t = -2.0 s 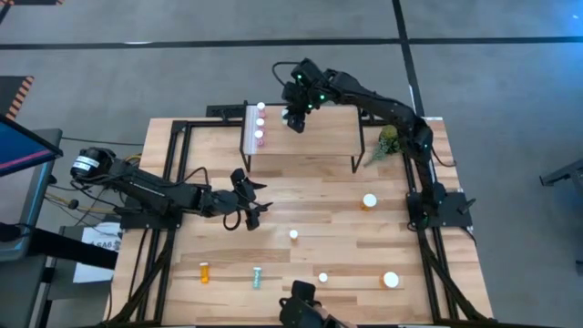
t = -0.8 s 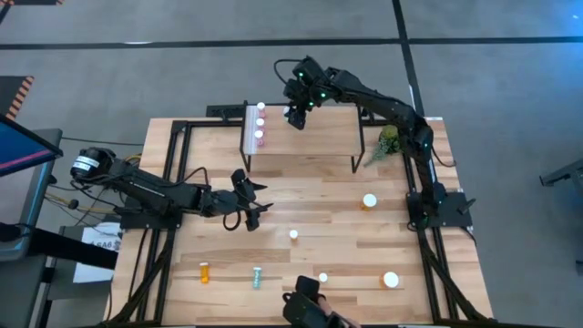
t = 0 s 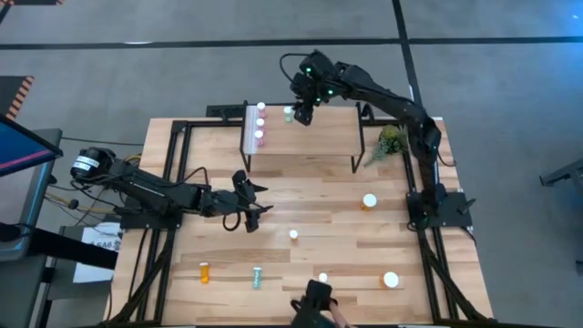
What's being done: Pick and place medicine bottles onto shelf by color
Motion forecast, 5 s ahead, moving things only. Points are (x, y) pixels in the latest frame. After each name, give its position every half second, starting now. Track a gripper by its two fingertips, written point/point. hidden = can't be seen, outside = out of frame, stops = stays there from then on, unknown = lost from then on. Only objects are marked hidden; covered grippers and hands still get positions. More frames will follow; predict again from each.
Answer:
robot's left gripper: (268, 189)/(273, 205) (270, 197)/(273, 213) (272, 212)/(272, 230) (266, 217)/(265, 236) (258, 224)/(259, 240) (244, 248)/(246, 261) (241, 268)/(245, 283) (247, 268)/(255, 281) (249, 268)/(258, 279) (247, 269)/(257, 280) (242, 259)/(248, 273)
robot's right gripper: (292, 111)/(297, 99) (307, 121)/(310, 107) (322, 139)/(325, 124) (333, 161)/(334, 146) (341, 180)/(342, 166) (338, 189)/(339, 175) stops

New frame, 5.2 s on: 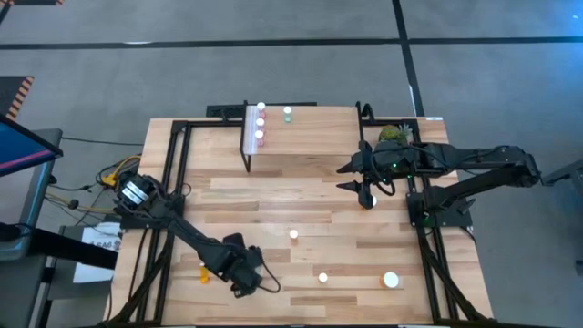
teal medicine bottle: hidden (255, 273) (255, 272) (255, 272) (264, 268) (275, 264) (282, 255) (284, 240) (289, 230) (295, 224) (294, 224)
robot's left gripper: (244, 258)/(248, 273) (245, 263)/(243, 279) (250, 263)/(248, 276) (249, 266)/(248, 272) (253, 260)/(252, 266) (270, 259)/(269, 265) (282, 258)/(281, 264) (282, 241)/(282, 247) (291, 224)/(291, 231) (295, 220)/(295, 226) (295, 221)/(296, 228)
robot's right gripper: (336, 187)/(337, 173) (336, 187)/(337, 173) (330, 192)/(331, 177) (330, 192)/(331, 178) (330, 192)/(331, 178) (329, 199)/(328, 184) (330, 207)/(327, 191) (323, 209)/(321, 193) (311, 214)/(309, 198) (308, 219)/(306, 204) (298, 227)/(295, 211)

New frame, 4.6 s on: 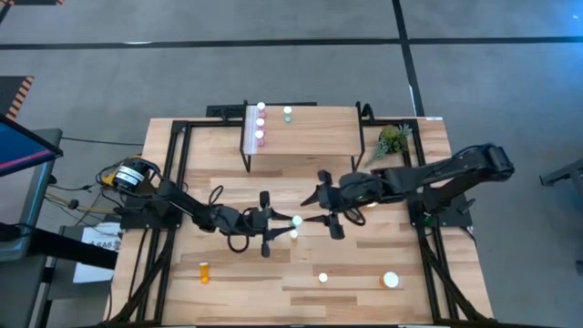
robot's right gripper: (304, 221)/(302, 205) (300, 228)/(296, 213) (300, 229)/(297, 214) (296, 227)/(292, 212) (295, 225)/(290, 209) (285, 235)/(280, 220) (296, 235)/(290, 220) stops

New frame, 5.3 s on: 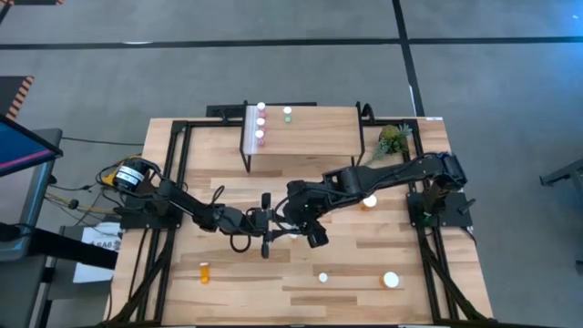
robot's left gripper: (295, 223)/(295, 229) (295, 222)/(295, 228) (295, 223)/(295, 229) (295, 219)/(295, 231) (291, 216)/(293, 230) (289, 215)/(291, 229) (289, 214)/(290, 228) (284, 212)/(286, 226) (269, 202)/(271, 216) stops
robot's right gripper: (294, 232)/(289, 219) (295, 232)/(290, 220) (294, 231)/(291, 221) (294, 231)/(291, 221) (294, 227)/(291, 217) (291, 203)/(289, 194) (283, 167)/(283, 158) (286, 132)/(287, 123) (287, 120)/(289, 111) (288, 125)/(290, 117) (284, 130)/(286, 122)

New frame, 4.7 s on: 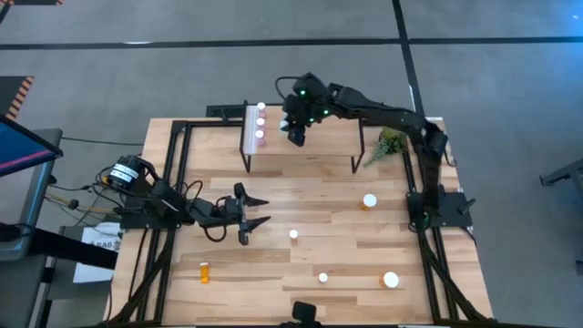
robot's right gripper: (283, 130)/(285, 122) (285, 129)/(288, 122) (286, 131)/(288, 124) (286, 132)/(289, 124) (286, 133)/(288, 126) (286, 135)/(289, 124) (287, 136)/(291, 125) (302, 132)/(305, 120) (310, 209)/(305, 193) (302, 246)/(297, 231) (302, 240)/(299, 228)

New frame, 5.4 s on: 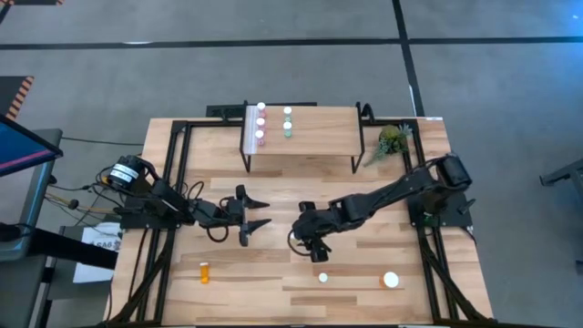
small orange medicine bottle: (293, 237) (293, 237) hidden hidden hidden hidden hidden hidden hidden hidden (311, 140)
robot's right gripper: (298, 245)/(296, 232) (291, 237)/(290, 225) (291, 240)/(289, 228) (293, 240)/(291, 228) (294, 239)/(293, 229) (294, 239)/(293, 230) (294, 239)/(293, 230) (294, 238)/(293, 230) (296, 231)/(295, 223) (304, 190)/(305, 182) (309, 136)/(311, 128)

